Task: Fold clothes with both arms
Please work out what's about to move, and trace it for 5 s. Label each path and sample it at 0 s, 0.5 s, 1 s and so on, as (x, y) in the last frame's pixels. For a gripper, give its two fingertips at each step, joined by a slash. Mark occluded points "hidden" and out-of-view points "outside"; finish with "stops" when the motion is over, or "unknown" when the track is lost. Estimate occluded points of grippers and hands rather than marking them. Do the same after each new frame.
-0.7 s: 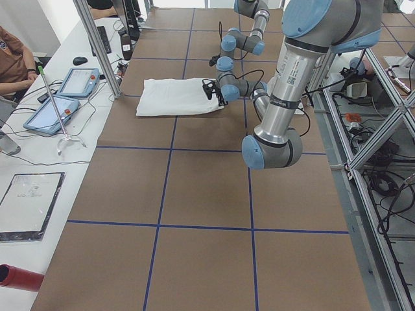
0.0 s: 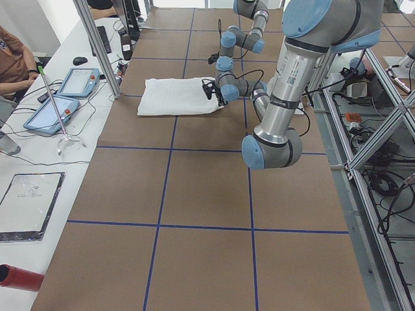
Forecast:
white cloth: (182, 97) (193, 97) (205, 97) (207, 97) (202, 97) (198, 97) (193, 98) (191, 98) stops
robot's left gripper: (220, 105)/(220, 105) (222, 102)/(222, 102) (243, 96)/(243, 95) (247, 92)/(246, 91) (223, 88)/(222, 88) (199, 93)/(199, 92) (187, 99)/(186, 98) (185, 100)/(185, 99) (184, 103)/(182, 97) (177, 109)/(172, 97) (168, 128)/(165, 114)
robot's right gripper: (223, 88)/(223, 87) (225, 82)/(226, 82) (242, 77)/(242, 76) (241, 72)/(241, 72) (223, 71)/(223, 70) (205, 73)/(205, 72) (190, 78)/(191, 78) (185, 80)/(185, 80) (182, 82)/(185, 79) (178, 80)/(185, 74) (172, 65)/(175, 58)

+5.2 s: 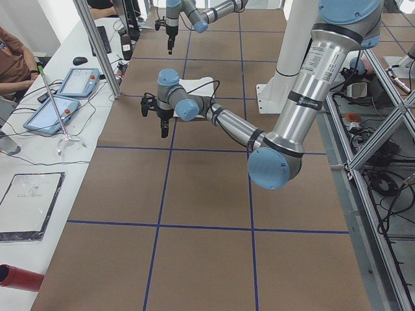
robot's left gripper: (164, 136)/(163, 122) (153, 173)/(158, 156) (160, 201)/(168, 182) (160, 206)/(168, 186) (174, 231)/(178, 208) (178, 235)/(181, 212) (181, 236)/(183, 212) stops
robot's right gripper: (171, 55)/(173, 48) (183, 29)/(183, 23) (195, 12)/(195, 7) (199, 10)/(198, 5) (201, 8)/(202, 3) (204, 8)/(206, 2) (205, 8)/(207, 3) stops

